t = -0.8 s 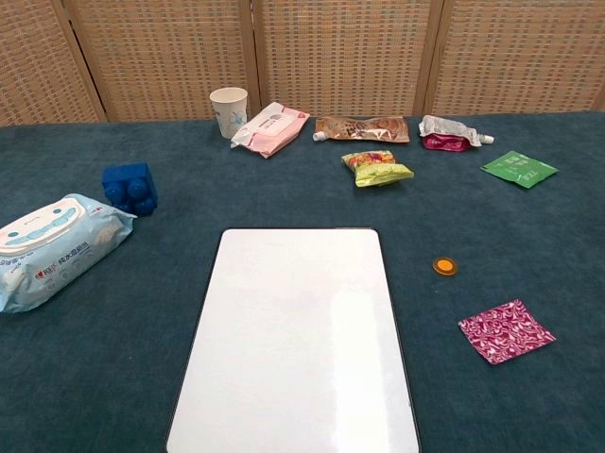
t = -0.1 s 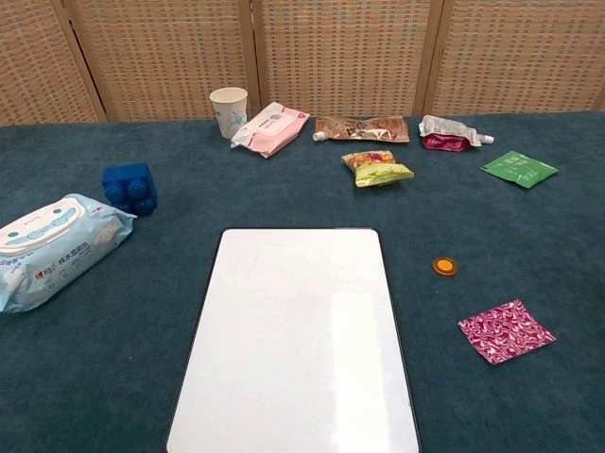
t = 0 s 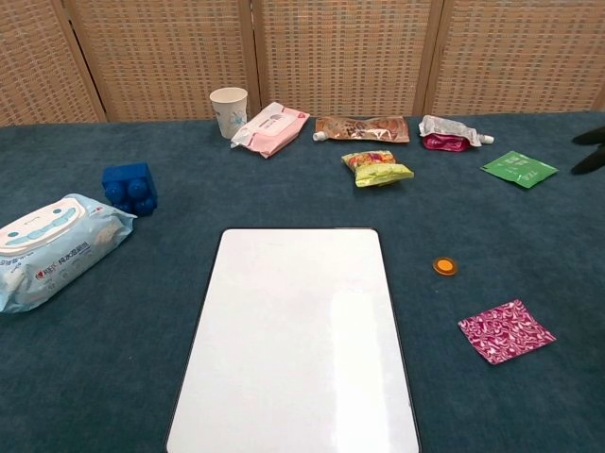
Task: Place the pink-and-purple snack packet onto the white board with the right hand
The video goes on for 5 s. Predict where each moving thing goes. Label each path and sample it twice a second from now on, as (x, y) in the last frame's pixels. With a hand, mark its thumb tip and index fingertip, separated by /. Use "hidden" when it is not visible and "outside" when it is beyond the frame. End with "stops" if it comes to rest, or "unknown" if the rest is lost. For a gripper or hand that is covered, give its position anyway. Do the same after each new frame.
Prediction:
pink-and-purple patterned packet: (507, 331) (507, 331) (507, 331) (507, 331) (507, 331) (505, 334) (483, 324) (412, 304) (338, 311) (334, 330) (336, 334)
silver and black robot hand: (603, 274)/(573, 172) (562, 340)/(475, 264) (510, 350)/(440, 290) (527, 349)/(469, 300) (529, 353)/(473, 305) (528, 357)/(477, 312) (505, 345)/(460, 304) (434, 323)/(393, 284) (360, 330)/(324, 292) (379, 311)/(320, 229) (429, 248)/(403, 211)

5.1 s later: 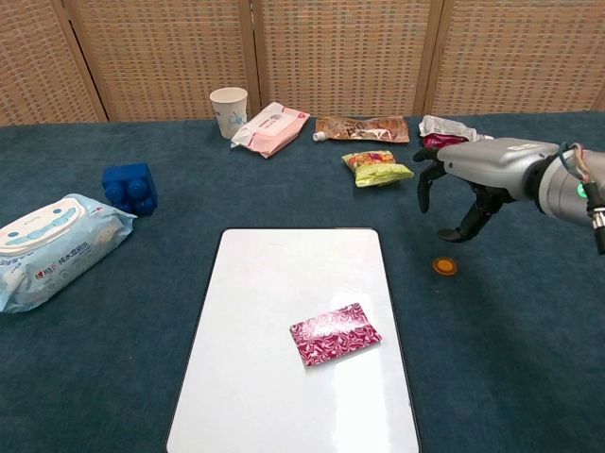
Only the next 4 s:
round orange magnet: (445, 266) (445, 266) (445, 266) (445, 266) (449, 270) (432, 266) (355, 291) (344, 316) (337, 331)
silver and black robot hand: (440, 234)/(423, 210) (441, 261)/(426, 238) (442, 275)/(427, 253) (441, 279)/(429, 260) (443, 281)/(439, 265) (428, 279)/(420, 263) (348, 308)/(340, 288) (342, 342)/(328, 306) (338, 362)/(321, 316)

